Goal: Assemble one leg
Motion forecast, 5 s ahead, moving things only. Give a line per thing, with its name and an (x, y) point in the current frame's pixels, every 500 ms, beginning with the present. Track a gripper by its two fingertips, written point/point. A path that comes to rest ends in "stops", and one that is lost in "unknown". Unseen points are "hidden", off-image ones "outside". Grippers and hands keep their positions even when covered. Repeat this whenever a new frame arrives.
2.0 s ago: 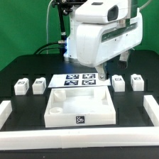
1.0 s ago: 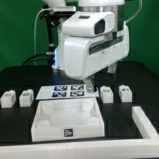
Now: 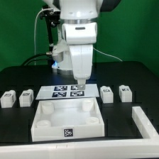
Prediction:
white square tabletop: (68, 119) (68, 119) (68, 119) (68, 118) (69, 118) (76, 122) (104, 127) (107, 127) stops
gripper: (82, 88)/(80, 79) (70, 102)/(67, 92) (68, 107)/(66, 95) (67, 103)/(67, 99) (67, 102)/(67, 100) (72, 104)/(72, 103) (96, 108)/(95, 107) (101, 109)/(100, 108) (101, 113)/(99, 104) (101, 115)/(98, 103) (100, 113)/(98, 101)

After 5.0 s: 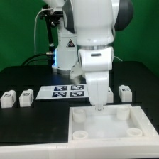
white table leg with tags: (125, 93) (125, 93) (125, 93) (125, 93) (125, 93) (125, 93) (125, 93) (126, 93) (128, 93) (130, 93) (130, 88)
gripper: (100, 113)/(98, 101) (109, 93)/(117, 84) (109, 92)/(126, 85) (118, 88)/(141, 83) (117, 87)/(139, 83) (119, 87)/(141, 83) (120, 89)/(142, 86) (121, 93)/(141, 90) (124, 93)/(137, 91) (126, 93)/(135, 92) (124, 88)/(133, 86)

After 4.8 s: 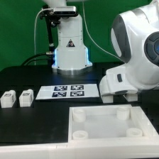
white table leg with tags: (130, 93) (129, 81) (127, 70) (125, 62) (123, 68) (123, 79) (130, 102) (134, 110) (134, 116) (133, 116) (131, 116)
gripper: (126, 93)/(135, 91) (120, 74)/(131, 72) (122, 61)/(133, 59) (121, 56)/(134, 52) (115, 61)/(129, 59) (115, 71)/(129, 69) (120, 97)/(135, 94) (128, 105)/(141, 102) (126, 111)/(140, 108) (124, 112)/(142, 108) (118, 113)/(148, 107)

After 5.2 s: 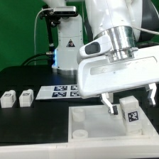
white table leg with tags: (131, 116) (131, 116) (132, 116) (131, 116) (133, 115) (134, 116) (133, 117) stops
gripper: (118, 113)/(148, 107) (116, 108)/(146, 101) (120, 104)/(150, 94) (122, 112)/(151, 101) (127, 111)/(142, 105) (126, 112)/(141, 110) (129, 111)/(142, 114) (135, 110)/(140, 116) (132, 109)/(146, 118) (126, 110)/(155, 113) (121, 114)/(155, 109)

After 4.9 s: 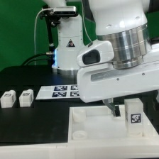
gripper: (122, 114)/(155, 109) (127, 114)/(145, 111) (124, 114)/(139, 112) (125, 113)/(139, 113) (117, 114)/(147, 112) (120, 118)/(151, 109) (118, 122)/(143, 109) (125, 117)/(139, 113) (127, 115)/(140, 117) (135, 113)/(141, 119) (130, 111)/(146, 121)

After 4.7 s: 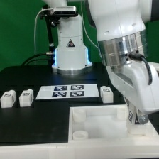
gripper: (135, 113)/(142, 119) (127, 109)/(154, 116) (119, 114)/(152, 112) (127, 114)/(144, 113) (130, 112)/(141, 116) (136, 111)/(138, 117) (133, 108)/(145, 119) (124, 112)/(153, 115) (118, 113)/(151, 110) (127, 111)/(142, 112) (130, 109)/(139, 115)

